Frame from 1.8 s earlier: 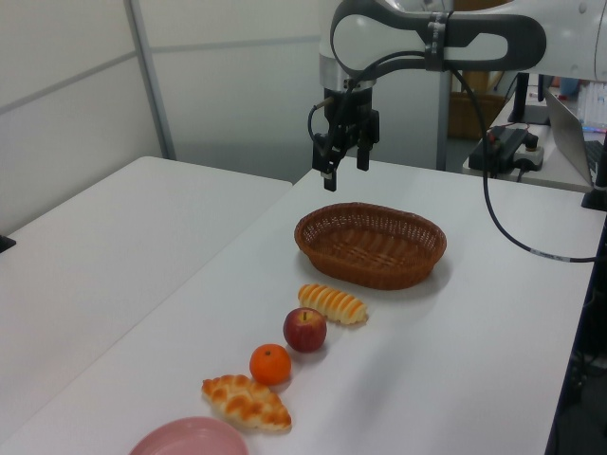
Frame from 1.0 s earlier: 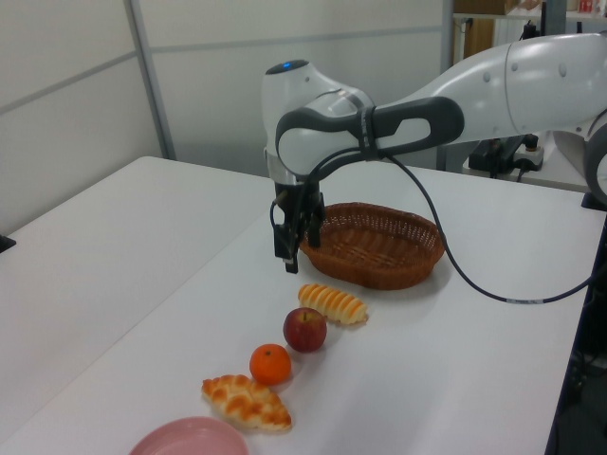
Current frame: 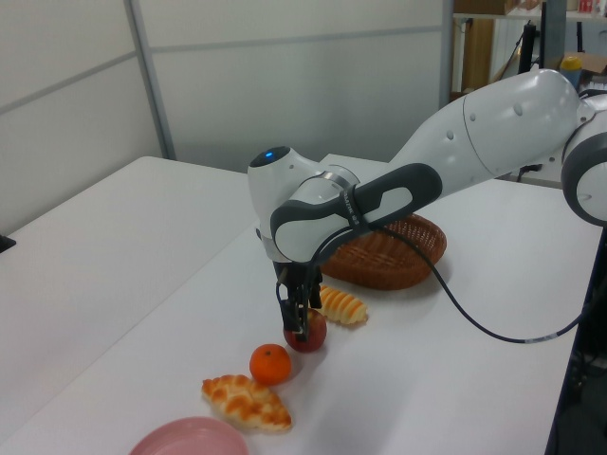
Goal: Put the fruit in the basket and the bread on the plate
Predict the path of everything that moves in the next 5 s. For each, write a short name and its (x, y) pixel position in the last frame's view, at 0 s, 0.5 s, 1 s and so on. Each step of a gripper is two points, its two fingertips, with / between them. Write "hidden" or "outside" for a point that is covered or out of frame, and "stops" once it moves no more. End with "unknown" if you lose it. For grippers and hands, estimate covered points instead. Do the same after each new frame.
red apple: (304, 330) (303, 329) (325, 263) (352, 213) (393, 224) (383, 245) (354, 249) (362, 240) (372, 236) (368, 242) (368, 244)
ridged bread roll: (333, 303) (333, 303) (333, 303) (333, 303) (333, 303) (333, 303) (333, 303) (333, 303) (333, 304) (330, 302) (307, 295)
gripper: (316, 309)/(303, 339) (315, 311)/(304, 338) (318, 266)/(304, 290) (371, 190)/(352, 207) (414, 209)/(393, 226) (411, 217)/(387, 237) (371, 229)/(345, 249) (354, 276)/(329, 301) (353, 291)/(331, 317) (349, 299)/(337, 313) (317, 289)/(312, 294)

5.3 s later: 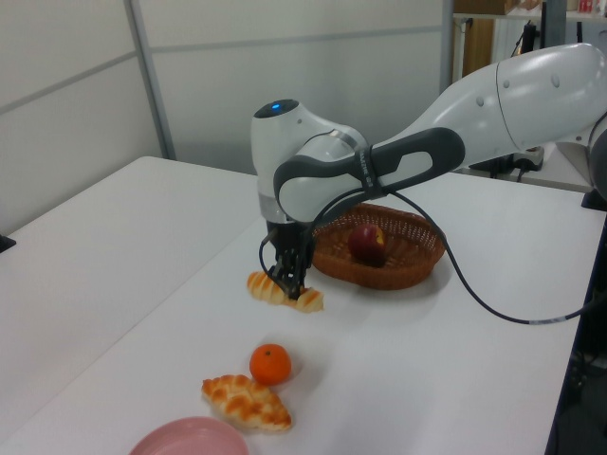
ridged bread roll: (285, 292) (247, 350) (217, 431) (206, 449) (207, 444) (202, 447) stops
orange: (270, 364) (270, 364) hidden hidden (270, 364) (270, 364) (273, 362) (278, 358) (287, 334) (314, 240) (368, 244)
gripper: (298, 295)/(295, 299) (265, 347)/(262, 351) (237, 428)/(234, 435) (220, 434)/(212, 449) (241, 391)/(215, 429) (264, 330)/(233, 366) (290, 334)/(261, 369) (301, 350)/(275, 384) (308, 330)/(287, 355) (330, 243)/(307, 260) (391, 240)/(370, 259)

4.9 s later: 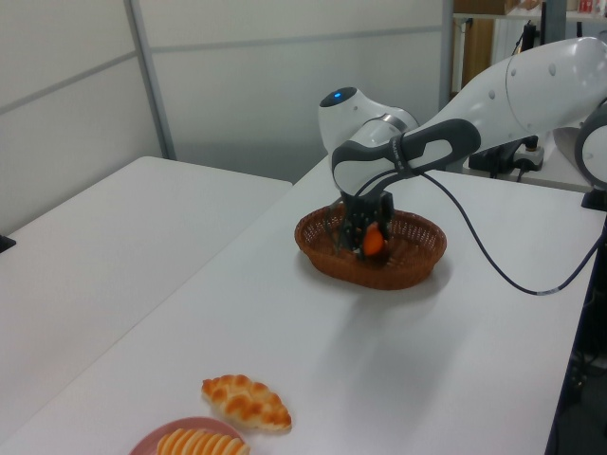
orange: (366, 239) (377, 262) (363, 258) (368, 259) hidden hidden hidden hidden (367, 259) stops
golden braided bread: (246, 403) (246, 403) (246, 403) (246, 403) (246, 403) (246, 404) (241, 390) (191, 413) (174, 453) hidden hidden
gripper: (385, 239)/(364, 257) (397, 233)/(370, 255) (335, 263)/(308, 291) (281, 350)/(254, 389) (271, 375)/(244, 414) (264, 394)/(246, 419) (252, 387)/(246, 394) (207, 409)/(200, 417) outside (203, 417)/outside (280, 285)/(243, 322)

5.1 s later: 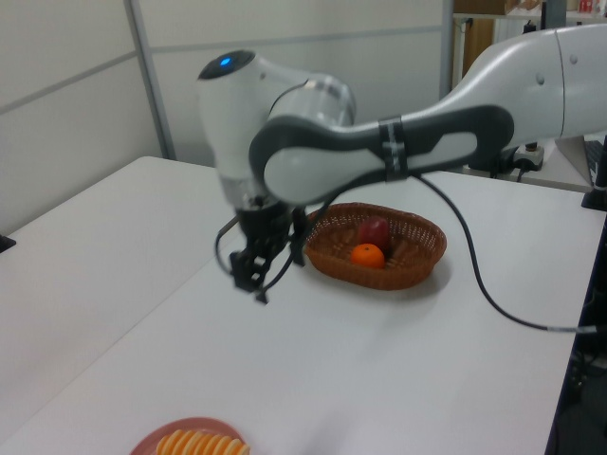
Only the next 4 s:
gripper: (298, 265)/(263, 300) (350, 209)/(317, 234) (357, 200)/(323, 223) (363, 186)/(327, 203) (362, 184)/(326, 201) (361, 181)/(331, 201) (361, 181)/(332, 202) (359, 182)/(334, 206) (359, 185)/(335, 209)

